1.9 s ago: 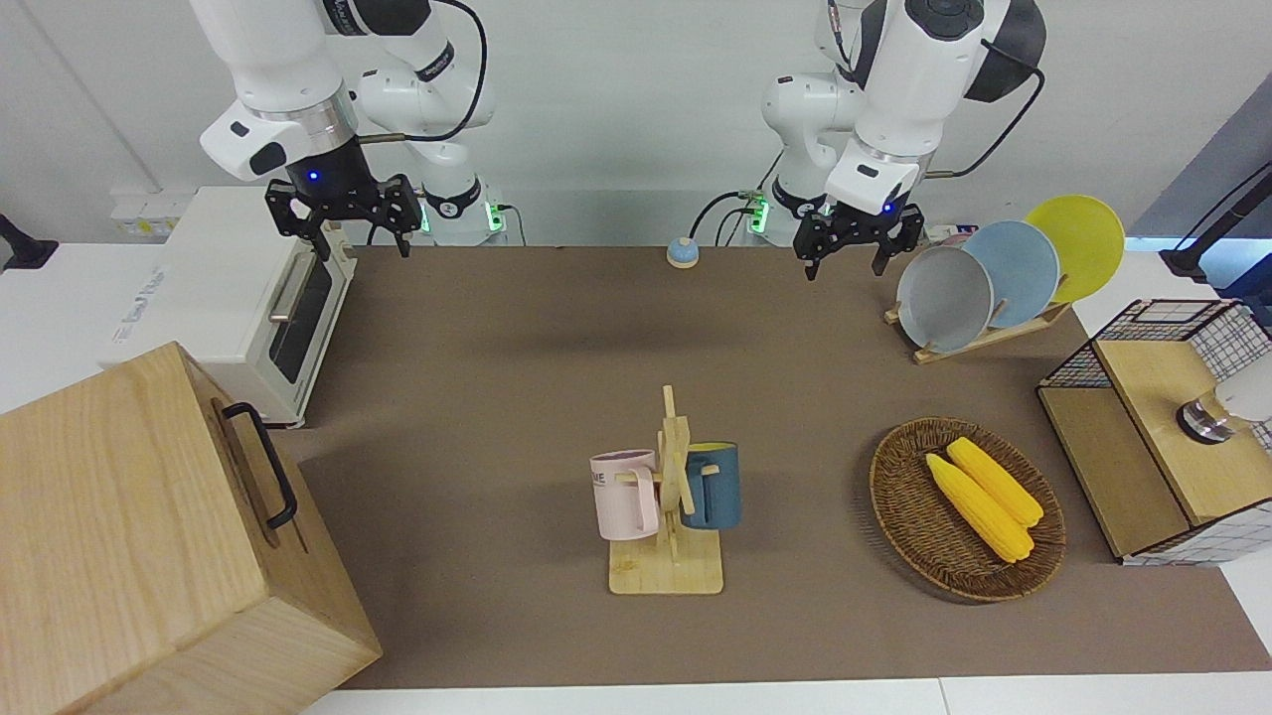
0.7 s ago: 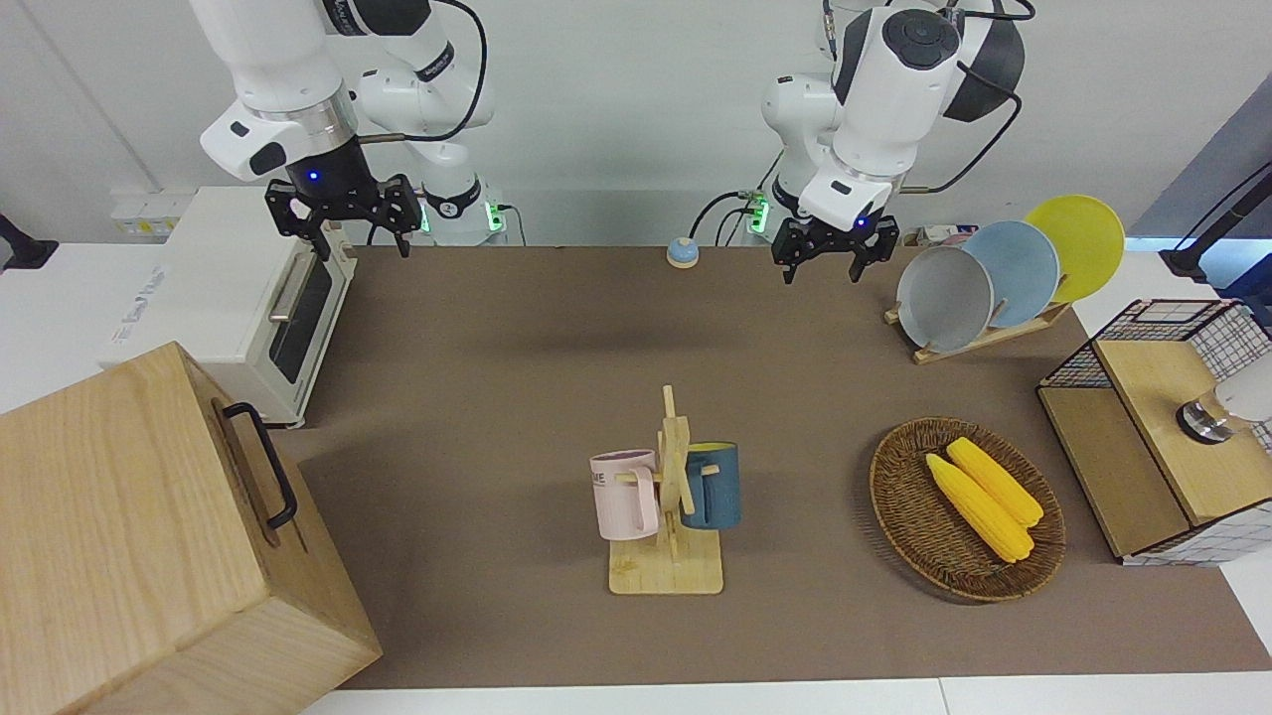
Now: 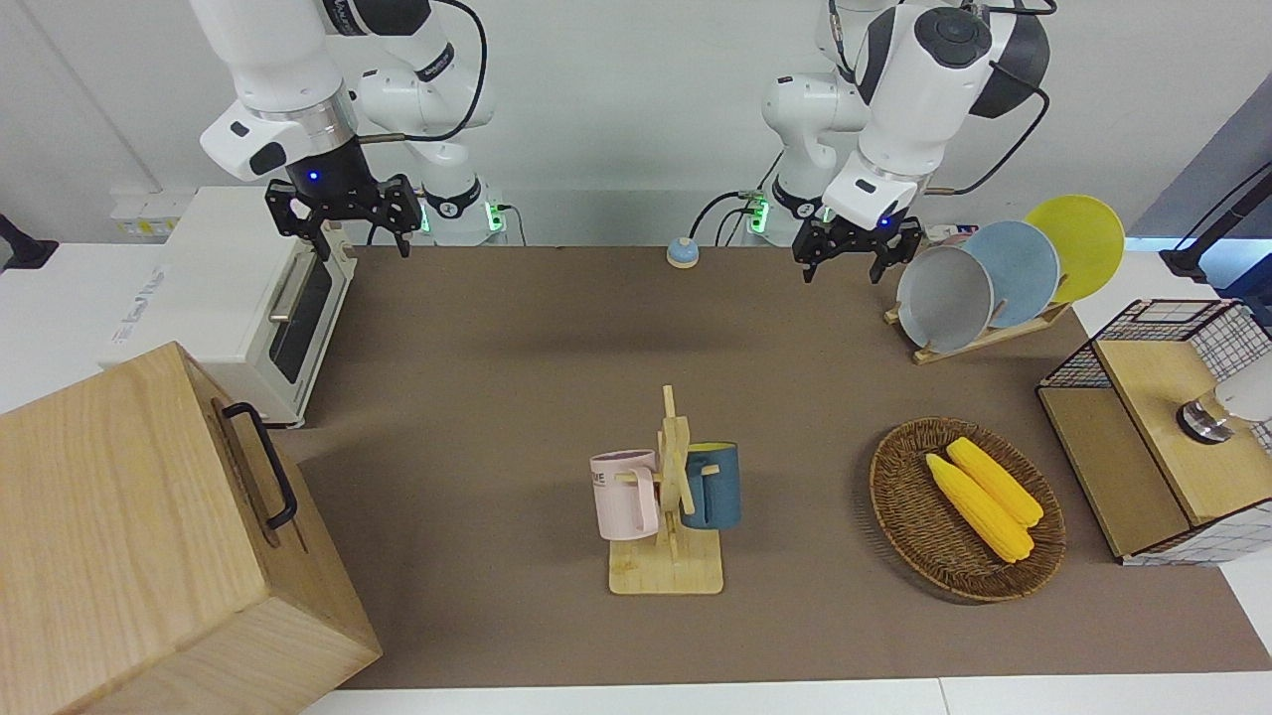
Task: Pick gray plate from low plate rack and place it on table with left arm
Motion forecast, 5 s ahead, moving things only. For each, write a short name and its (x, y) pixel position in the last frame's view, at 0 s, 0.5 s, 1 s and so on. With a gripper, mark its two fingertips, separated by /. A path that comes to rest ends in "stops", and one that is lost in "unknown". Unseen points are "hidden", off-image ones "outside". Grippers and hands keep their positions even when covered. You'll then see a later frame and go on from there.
robot's left gripper: (807, 279)/(868, 278) (860, 274)/(922, 274) (926, 260)/(989, 264) (992, 246)/(1054, 253) (987, 247)/(1046, 253) (969, 254)/(1025, 259) (953, 271)/(1006, 274) (942, 288)/(994, 288) (948, 293)/(979, 294) (962, 295)/(967, 295) (966, 285)/(971, 285)

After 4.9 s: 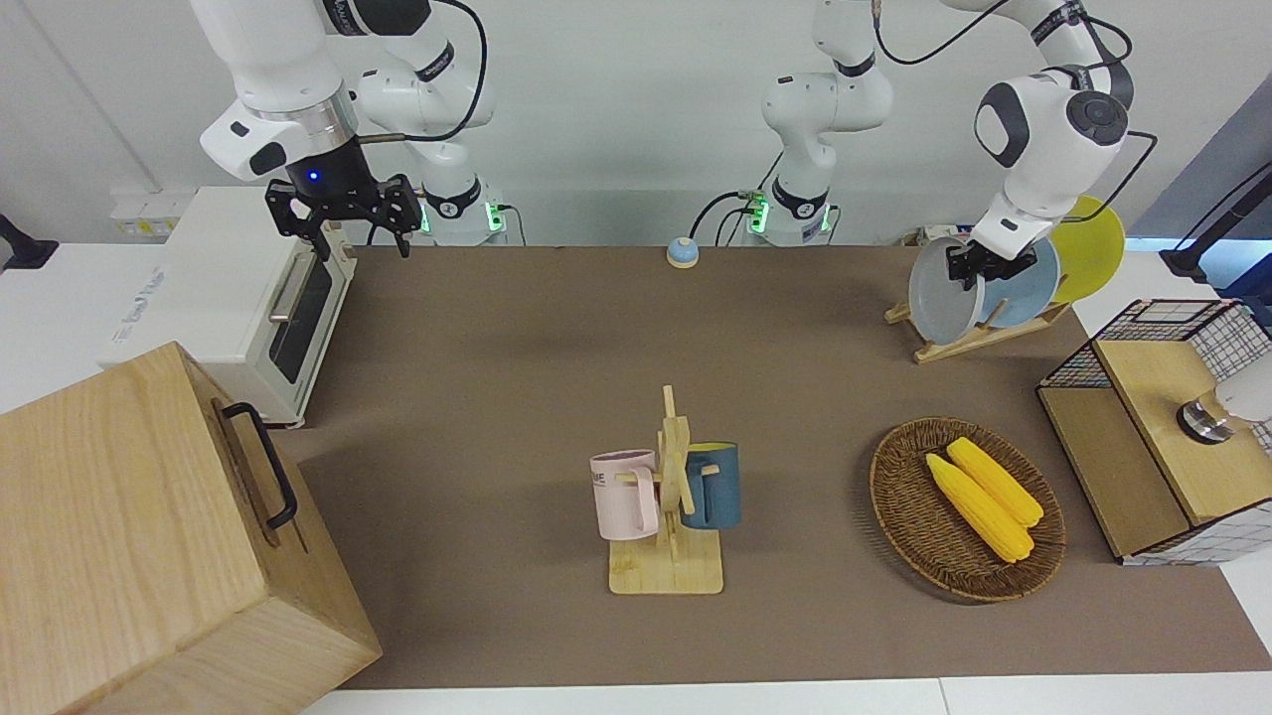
gray plate: (946, 290) (950, 257) (954, 225) (918, 221) (874, 247) (867, 283) (863, 300) (835, 303) (817, 304) (814, 308) (813, 313)
robot's left gripper: (964, 288)/(969, 288) (986, 254)/(992, 254) (976, 220)/(982, 219) (946, 213)/(952, 213) (884, 248)/(888, 249) (893, 287)/(897, 289) (883, 310)/(885, 312) (862, 308)/(864, 311) (829, 309)/(833, 311) (839, 310)/(843, 312) (832, 301)/(867, 317)

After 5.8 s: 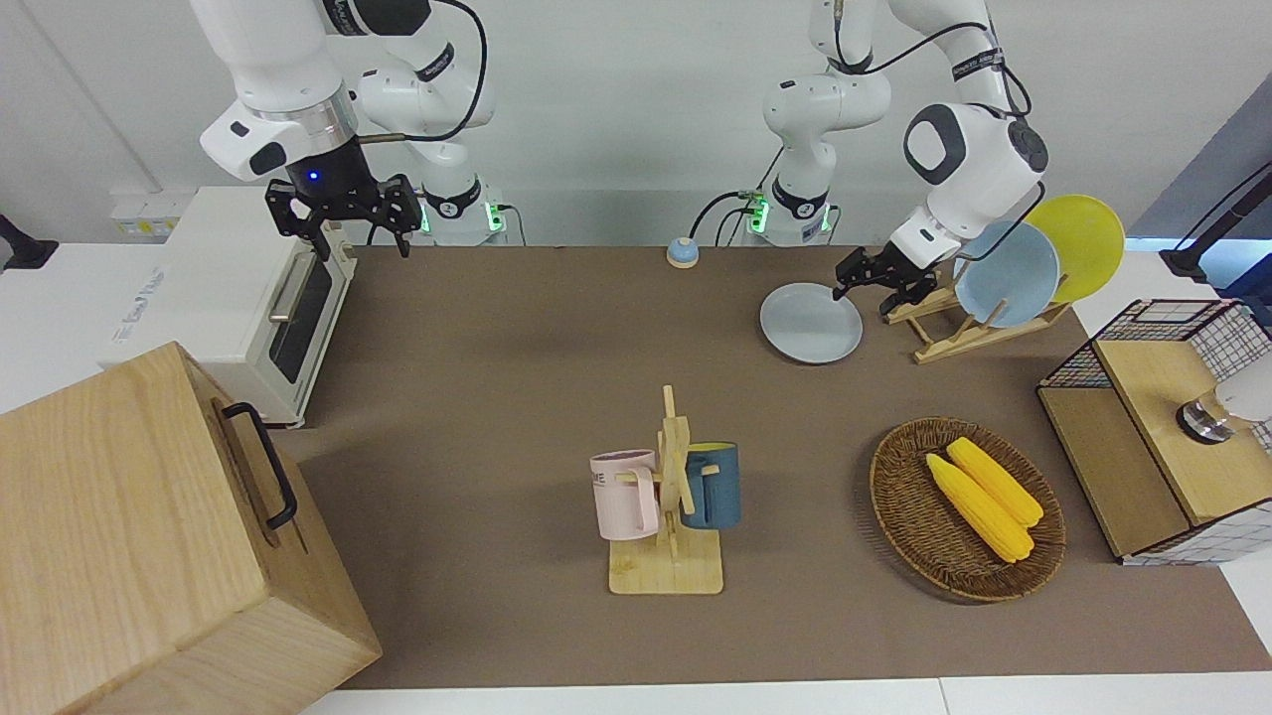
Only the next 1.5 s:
robot's left gripper: (837, 297)/(881, 311) (863, 254)/(914, 265) (877, 215)/(936, 222) (876, 218)/(935, 225)

